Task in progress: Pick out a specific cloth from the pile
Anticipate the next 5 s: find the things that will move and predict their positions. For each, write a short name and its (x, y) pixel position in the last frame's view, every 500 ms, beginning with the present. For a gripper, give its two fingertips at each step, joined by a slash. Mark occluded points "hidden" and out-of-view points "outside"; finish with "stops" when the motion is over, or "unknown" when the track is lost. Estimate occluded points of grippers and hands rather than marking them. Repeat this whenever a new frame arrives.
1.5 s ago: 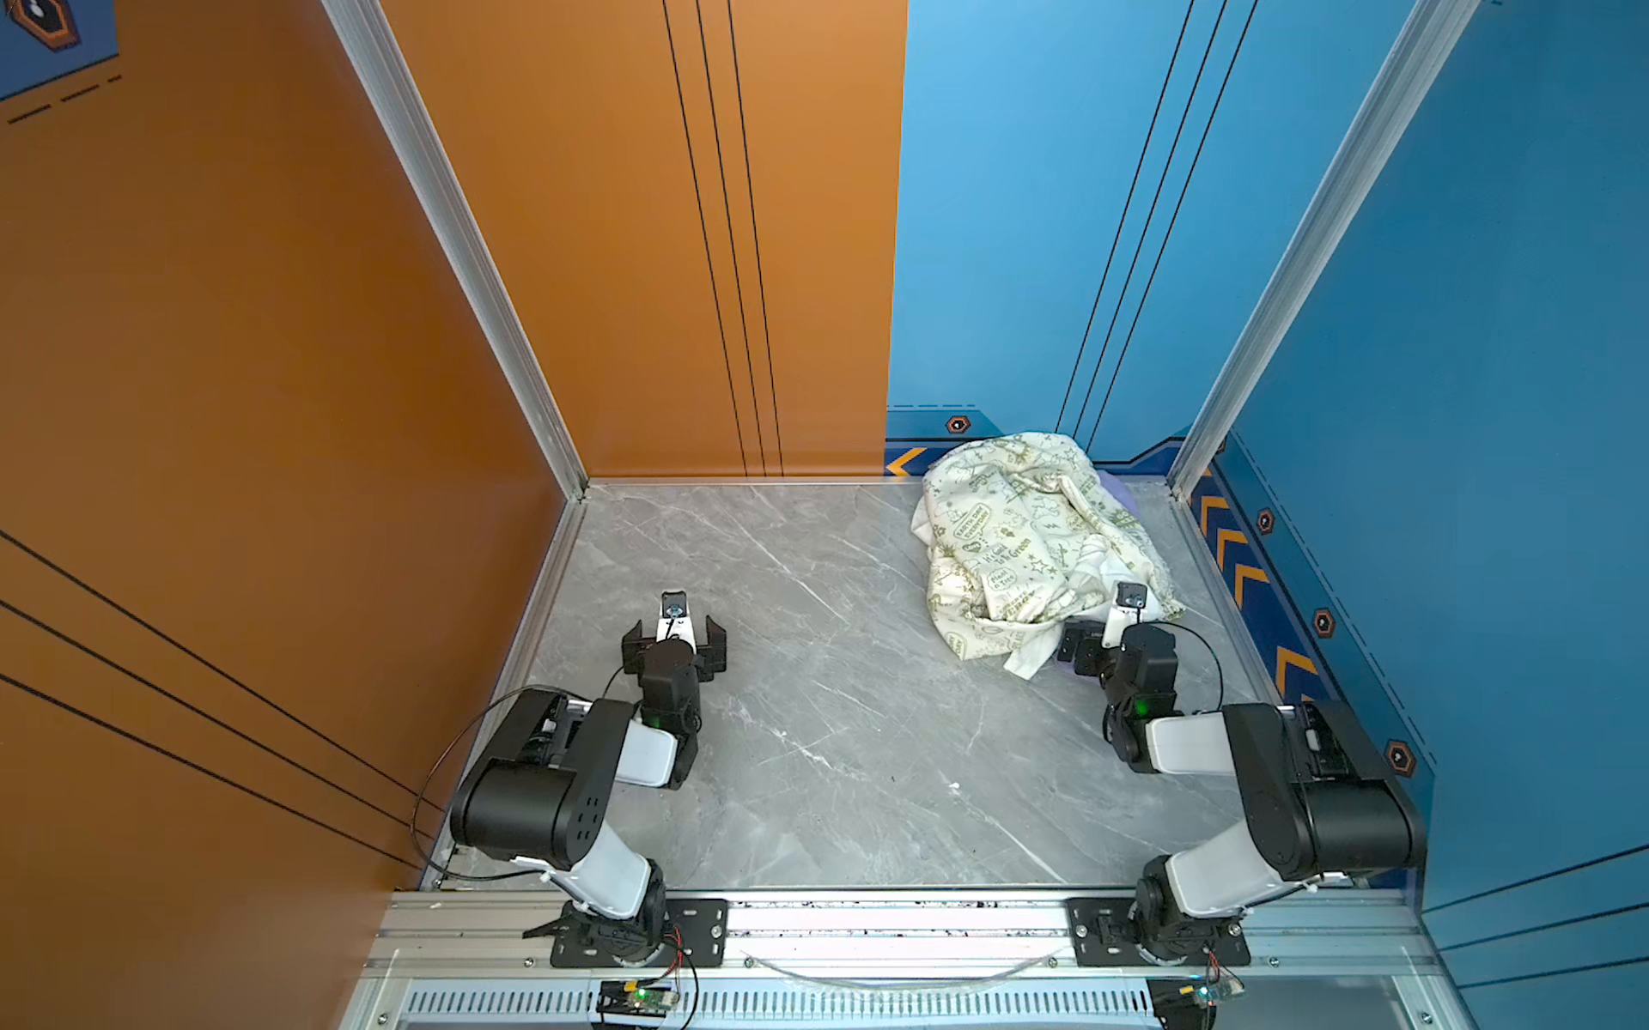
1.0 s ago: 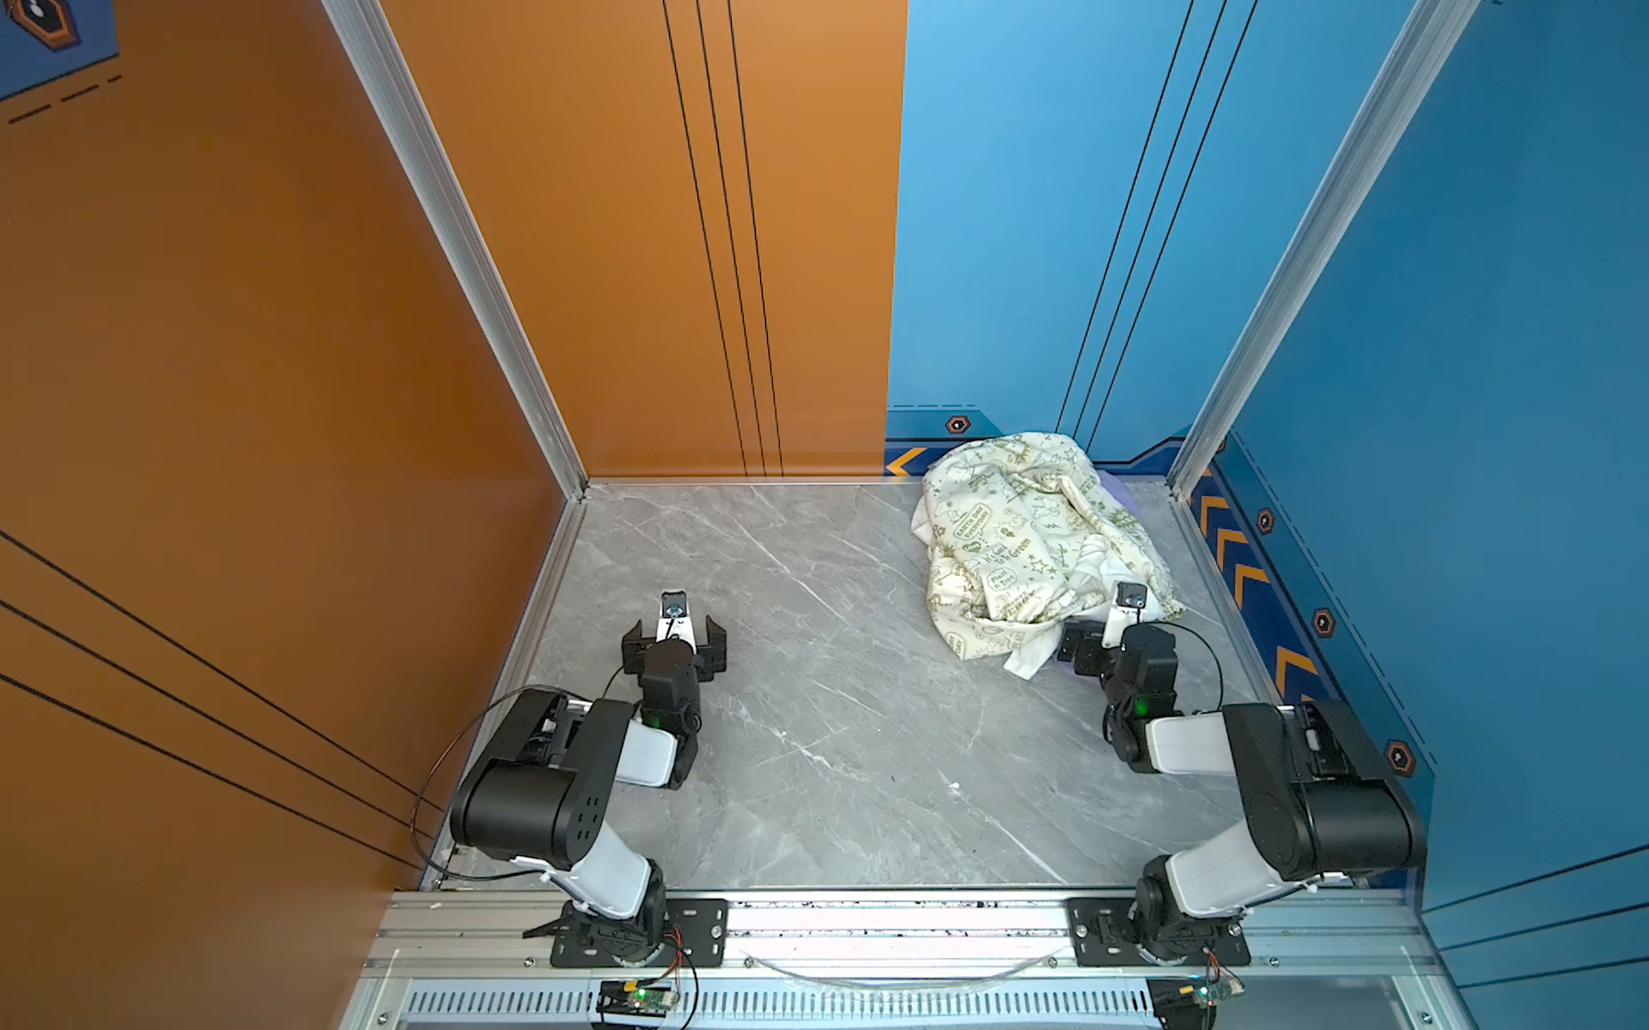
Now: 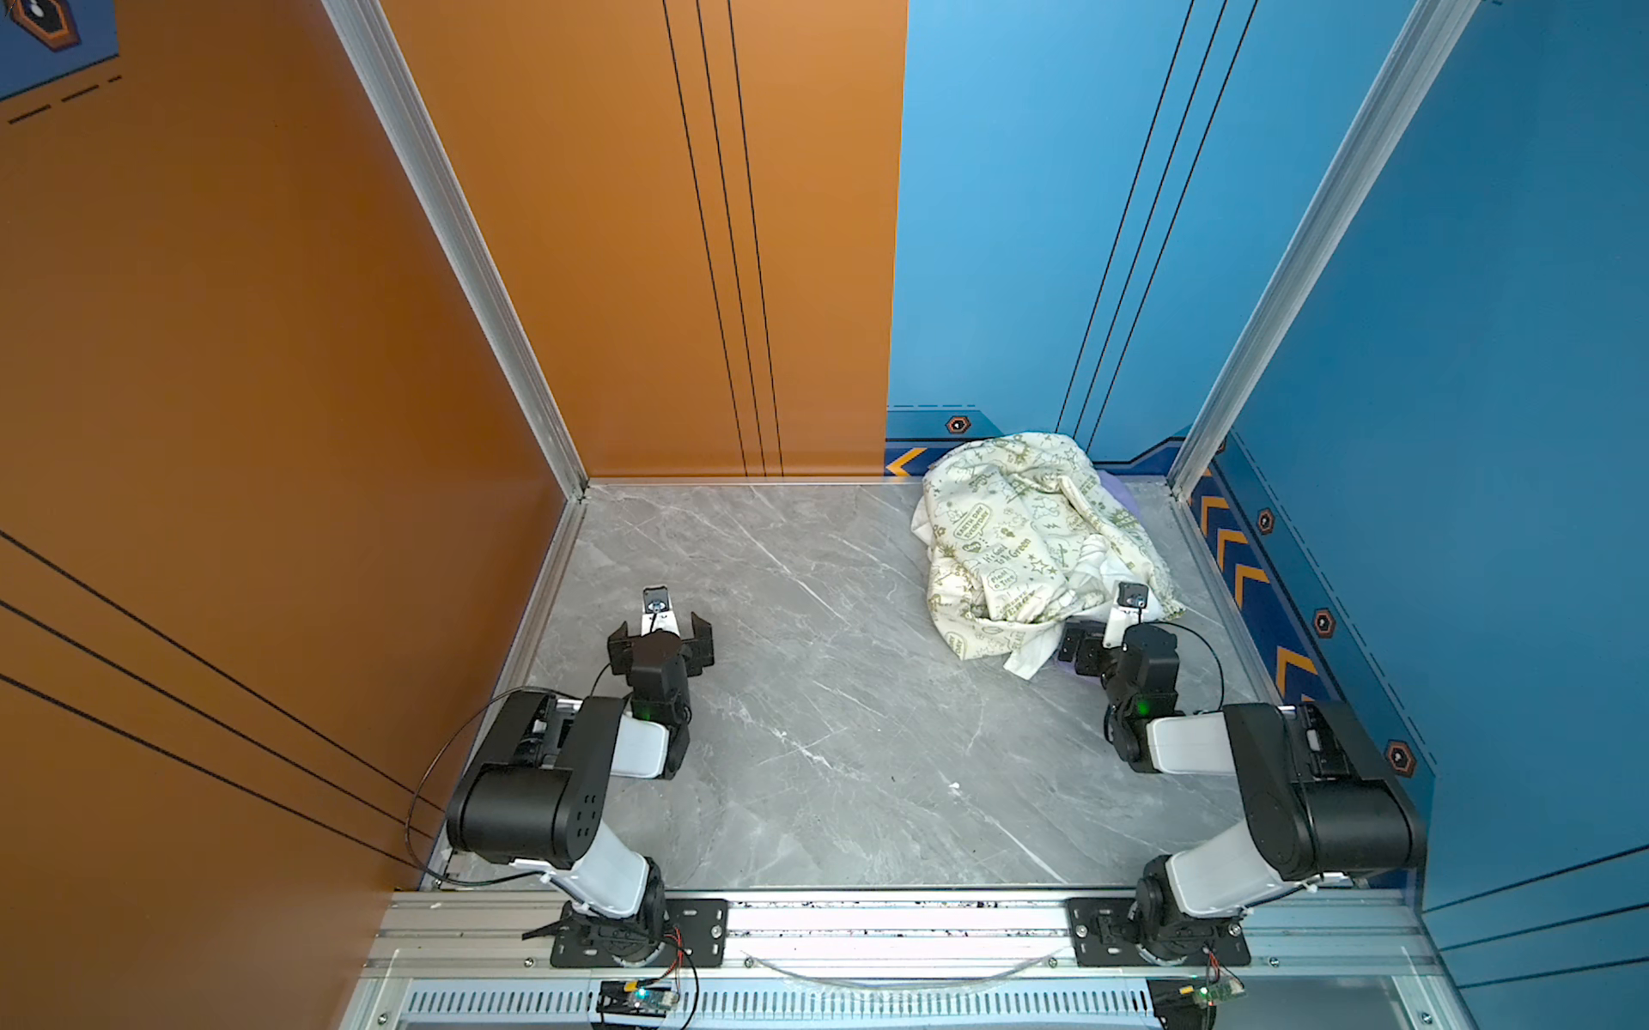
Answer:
purple cloth: (1087, 592) (1087, 592) (1087, 592) (1087, 592) (1087, 592) (1087, 592) (1092, 587) (1103, 574) (1118, 561) (1128, 541) (1077, 597)
white cloth: (1080, 613) (1080, 613) (1080, 613) (1080, 613) (1080, 613) (1080, 613) (1087, 605) (1095, 595) (1116, 564) (1105, 531) (1036, 603)
robot's left gripper: (628, 624)/(692, 616) (613, 584)/(685, 577) (668, 600)/(736, 617) (658, 602)/(728, 617) stops
robot's right gripper: (1069, 616)/(1133, 623) (1093, 581)/(1162, 593) (1137, 620)/(1181, 650) (1122, 649)/(1151, 679) (1112, 662)/(1130, 683) (1108, 669)/(1109, 670) (1131, 626)/(1131, 627) (1145, 597)/(1146, 598) (1169, 536)/(1170, 537) (1163, 450)/(1164, 451) (981, 528)/(987, 527)

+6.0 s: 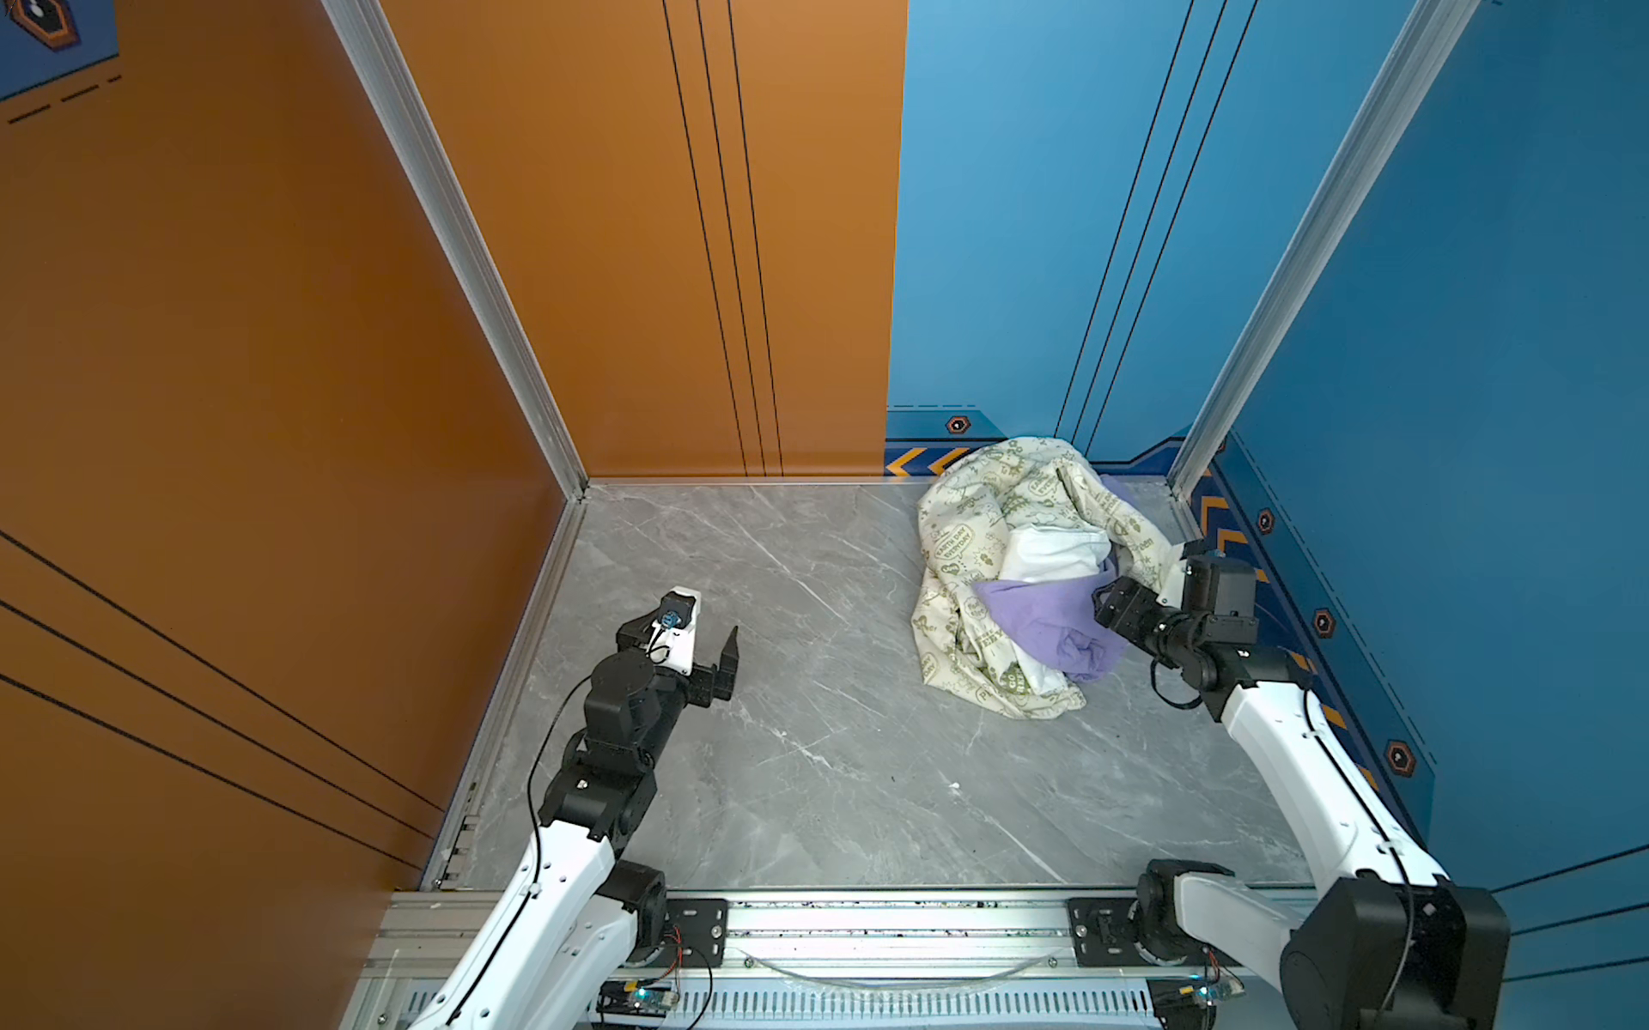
purple cloth: (1059, 613) (1059, 613) (1061, 611) (1073, 600) (1105, 576) (1137, 551) (1104, 536) (985, 600) (974, 615) stops
robot's left gripper: (665, 611)/(735, 630) (674, 613)/(743, 636) (675, 613)/(744, 637) (676, 613)/(745, 638) (677, 613)/(745, 638) (676, 612)/(745, 637) (676, 612)/(745, 637) (676, 612)/(745, 637) (677, 612)/(747, 638) (678, 612)/(747, 638) (699, 614)/(765, 648)
robot's right gripper: (1094, 593)/(1136, 619) (1068, 611)/(1084, 629) (1089, 600)/(1090, 601) (1105, 556)/(1106, 557) (1139, 507)/(1140, 508) (1187, 431)/(1188, 432) (1090, 360)/(1091, 361) (839, 532)/(860, 529) (920, 557)/(963, 547) (1039, 584)/(1085, 591) (1031, 595)/(1062, 603)

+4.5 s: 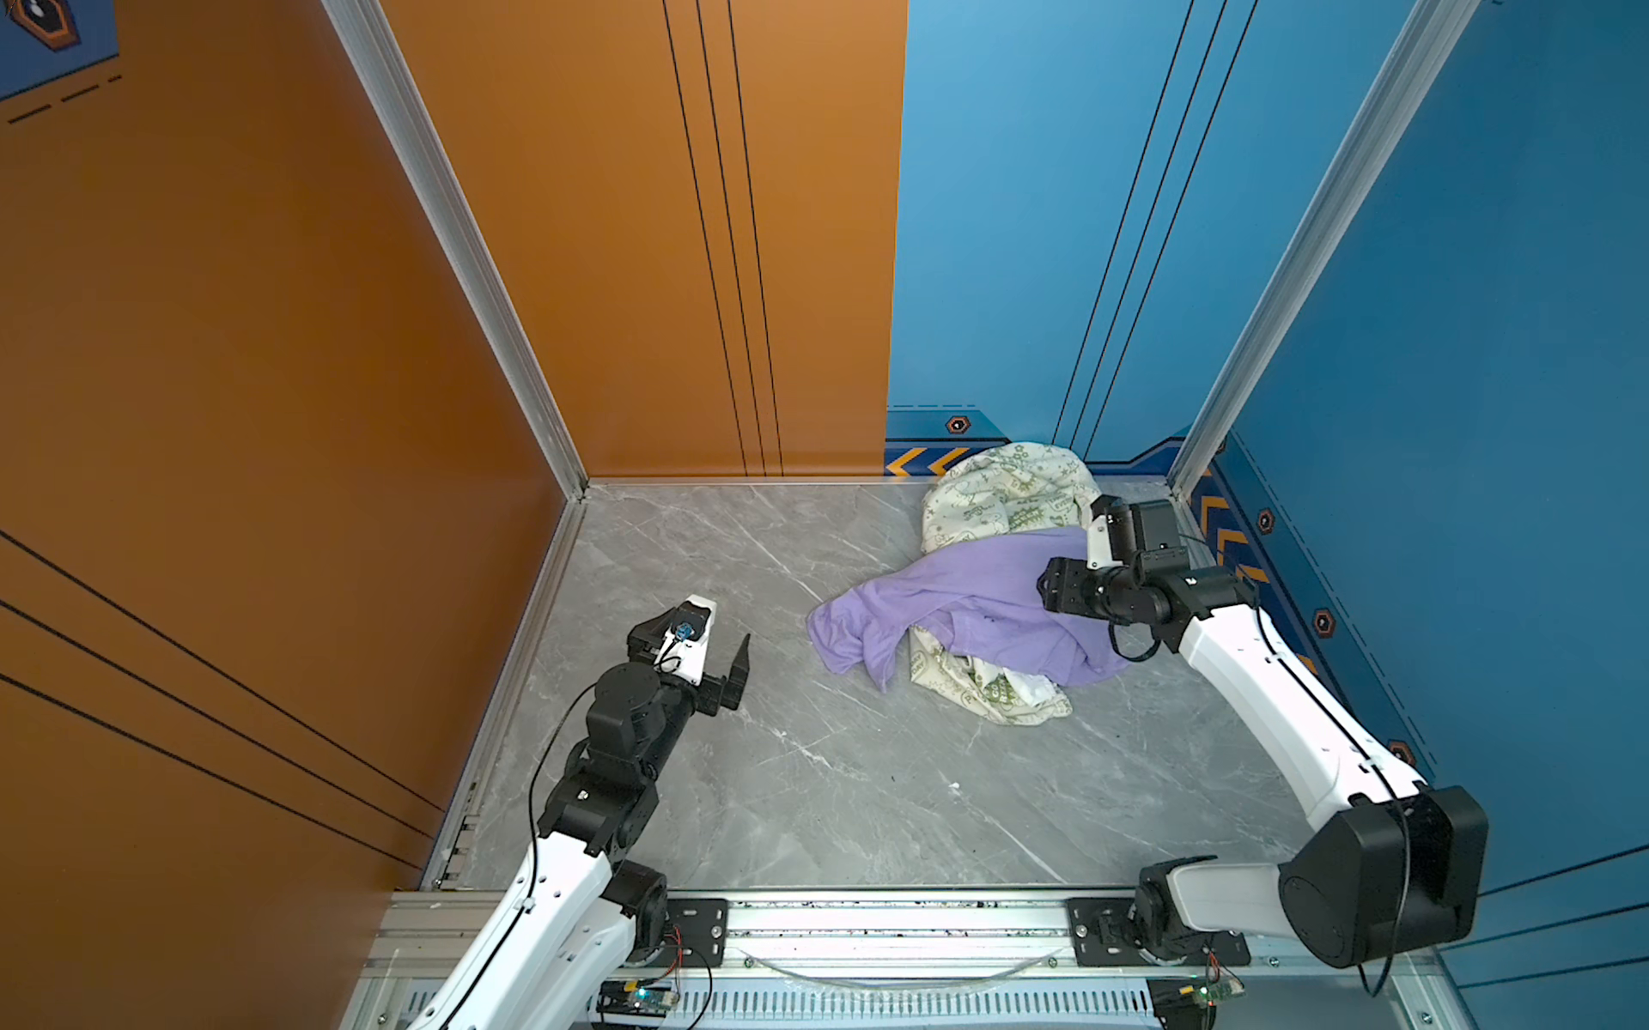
purple cloth: (974, 610) (974, 610) (974, 610) (979, 608) (990, 596) (959, 572) (856, 586) (848, 649) stops
robot's left gripper: (678, 612)/(747, 638) (699, 614)/(765, 648) (704, 613)/(769, 648) (705, 613)/(770, 649) (706, 613)/(771, 650) (709, 613)/(774, 651) (707, 613)/(773, 651) (703, 616)/(770, 650) (788, 620)/(847, 664) (852, 638)/(910, 640) (855, 671)/(896, 647)
robot's right gripper: (1039, 584)/(1085, 591) (1031, 595)/(1062, 603) (1044, 600)/(1045, 600) (1059, 573)/(1060, 573) (1071, 500)/(1072, 500) (920, 406)/(922, 406) (738, 426)/(739, 426) (795, 529)/(837, 514) (942, 528)/(998, 520) (1004, 553)/(1062, 551) (1004, 551)/(1060, 551)

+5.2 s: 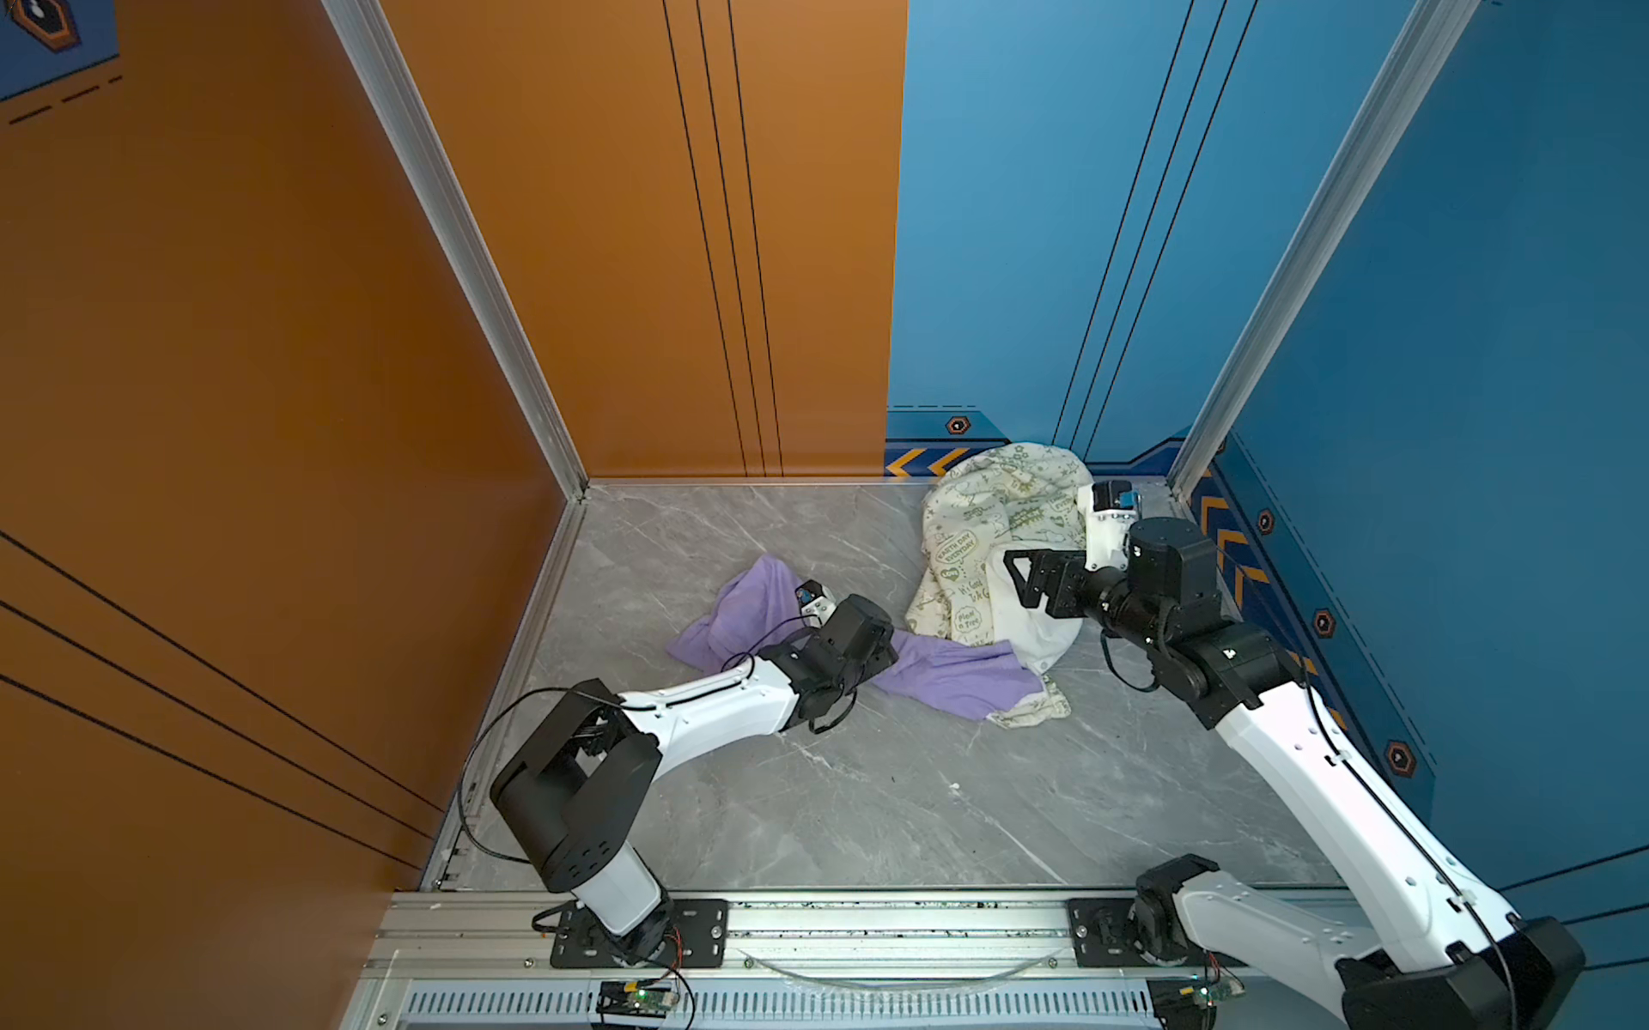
purple cloth: (848, 649) (848, 649) (854, 646) (786, 612) (718, 602) (698, 631) stops
robot's left gripper: (848, 657)/(884, 635) (865, 656)/(892, 642) (867, 638)/(868, 638) (765, 502)/(766, 501) (673, 465)/(674, 464) (653, 607)/(655, 607) (646, 710)/(661, 698) (605, 676)/(666, 631) (604, 637)/(677, 618) (605, 651)/(674, 630) (614, 657)/(680, 640)
robot's right gripper: (1007, 556)/(1062, 557) (1014, 561)/(1069, 564) (1021, 564)/(1075, 569) (1019, 559)/(1071, 567) (1012, 552)/(1067, 561) (988, 552)/(1036, 553) (980, 556)/(1027, 555) (983, 555)/(1033, 553) (1062, 576)/(1128, 586) (1090, 627)/(1158, 642) (1066, 630)/(1131, 636)

